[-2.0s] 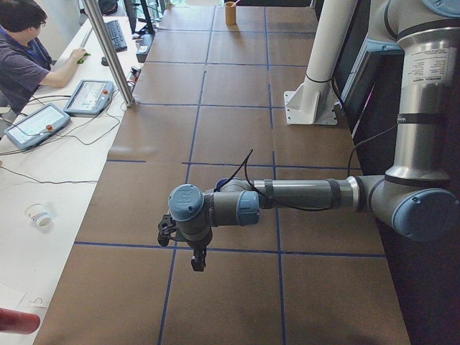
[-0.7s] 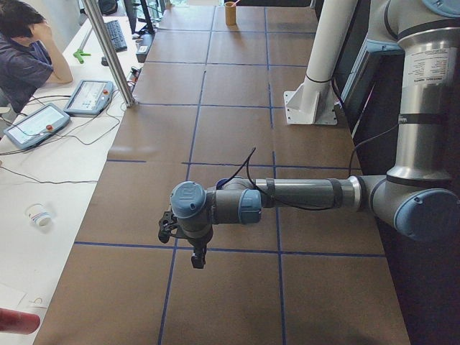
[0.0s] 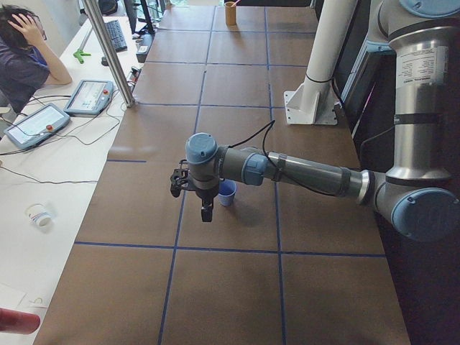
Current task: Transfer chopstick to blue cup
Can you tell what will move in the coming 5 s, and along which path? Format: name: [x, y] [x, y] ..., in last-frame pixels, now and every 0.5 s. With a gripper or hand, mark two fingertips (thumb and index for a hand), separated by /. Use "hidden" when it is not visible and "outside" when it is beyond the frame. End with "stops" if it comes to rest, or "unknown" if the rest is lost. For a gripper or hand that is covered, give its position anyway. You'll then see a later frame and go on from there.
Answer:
blue cup: [226, 193] [226, 193] [226, 193] [226, 193] [227, 191] [228, 186] [229, 181] [228, 154] [226, 123] [225, 95] [225, 98]
person's hand: [20, 29]/[14, 16] [21, 32]/[15, 22] [21, 35]/[16, 27] [24, 31]/[19, 23] [28, 28]/[23, 20] [30, 33]/[26, 25] [33, 37]/[29, 30] [38, 35]/[34, 26] [43, 32]/[39, 22] [48, 29]/[43, 17] [49, 32]/[46, 20]
robot's left gripper: [209, 220]/[211, 197] [218, 203]/[219, 183] [224, 202]/[224, 182] [228, 207]/[228, 188] [229, 207]/[229, 189] [228, 201]/[228, 198] [230, 188]/[230, 186] [219, 146]/[219, 145] [227, 105]/[227, 104] [229, 98]/[228, 97] [227, 99]/[227, 98]

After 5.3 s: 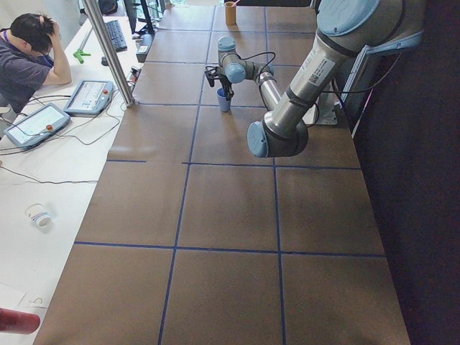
person's hand: [50, 33]/[47, 21] [49, 33]/[45, 21] [43, 34]/[39, 23] [37, 35]/[32, 25] [30, 36]/[26, 27] [35, 35]/[31, 26] [43, 33]/[38, 24] [49, 32]/[43, 22] stops
robot's left gripper: [229, 100]/[227, 97] [231, 95]/[226, 84] [230, 84]/[223, 71] [223, 82]/[215, 66] [222, 81]/[214, 64] [224, 79]/[216, 62] [225, 77]/[217, 60] [225, 76]/[218, 59] stops
robot's right gripper: outside outside outside [234, 4]/outside [237, 3]/outside [239, 2]/outside [241, 2]/outside [241, 1]/[241, 0] outside outside outside

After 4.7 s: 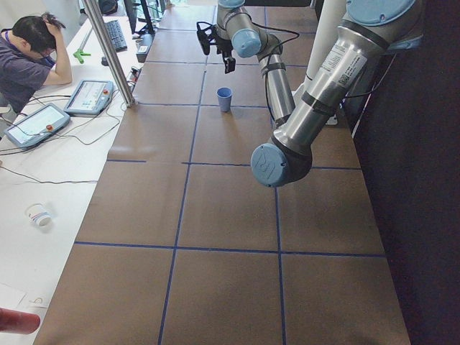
pink chopstick: hidden hidden hidden hidden [231, 23] [243, 48] hidden hidden hidden hidden hidden
person's hand: [50, 32]/[45, 22] [50, 32]/[45, 22] [50, 32]/[45, 21] [52, 30]/[50, 20] [53, 29]/[54, 19] [43, 27]/[40, 18] [36, 29]/[35, 19] [27, 31]/[26, 22] [16, 34]/[15, 25] [12, 35]/[11, 26] [13, 35]/[13, 26]
robot's left gripper: [227, 73]/[219, 55] [226, 78]/[219, 61] [219, 99]/[213, 81] [213, 124]/[208, 104] [212, 143]/[208, 123] [216, 163]/[214, 142] [219, 169]/[216, 149] stops
robot's right gripper: outside outside outside [216, 14]/[216, 14] [228, 32]/[229, 32] [240, 55]/[241, 54] [235, 72]/[236, 71] [232, 80]/[232, 79] [232, 82]/[232, 81] [234, 84]/[235, 83] [233, 86]/[237, 83]

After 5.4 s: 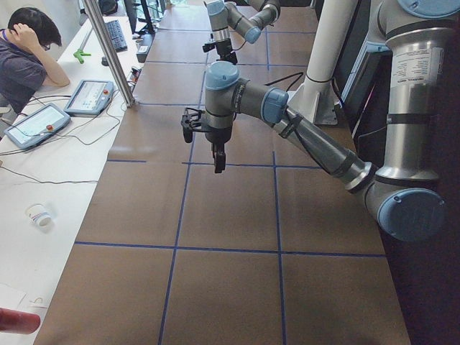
person's hand: [13, 35]/[14, 26] [19, 34]/[18, 24] [25, 33]/[23, 22] [29, 31]/[26, 21] [26, 31]/[23, 21] [27, 33]/[24, 23] [27, 34]/[25, 26] [31, 32]/[27, 22] [29, 31]/[25, 21] stops
robot's left gripper: [218, 172]/[215, 152] [218, 177]/[215, 157] [218, 182]/[216, 161] [221, 194]/[222, 173] [220, 212]/[223, 190] [217, 239]/[220, 214] [209, 248]/[213, 221] [200, 253]/[204, 227] [200, 257]/[204, 230] [201, 261]/[205, 234] [201, 262]/[205, 235]
robot's right gripper: [227, 81]/[235, 75] [215, 61]/[220, 57] [205, 36]/[206, 30] [210, 21]/[210, 15] [212, 12]/[212, 6] [220, 5]/outside [225, 5]/outside [226, 5]/outside [228, 4]/outside [230, 4]/outside [232, 2]/outside

